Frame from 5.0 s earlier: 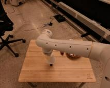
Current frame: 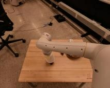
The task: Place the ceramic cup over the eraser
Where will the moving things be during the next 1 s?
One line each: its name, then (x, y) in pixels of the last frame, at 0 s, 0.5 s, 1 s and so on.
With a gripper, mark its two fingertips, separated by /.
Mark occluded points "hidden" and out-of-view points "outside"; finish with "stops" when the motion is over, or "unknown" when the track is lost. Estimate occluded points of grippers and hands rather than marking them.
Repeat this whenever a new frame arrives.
robot's right gripper: (50, 54)/(49, 58) (50, 52)/(49, 59) (51, 51)/(49, 60)

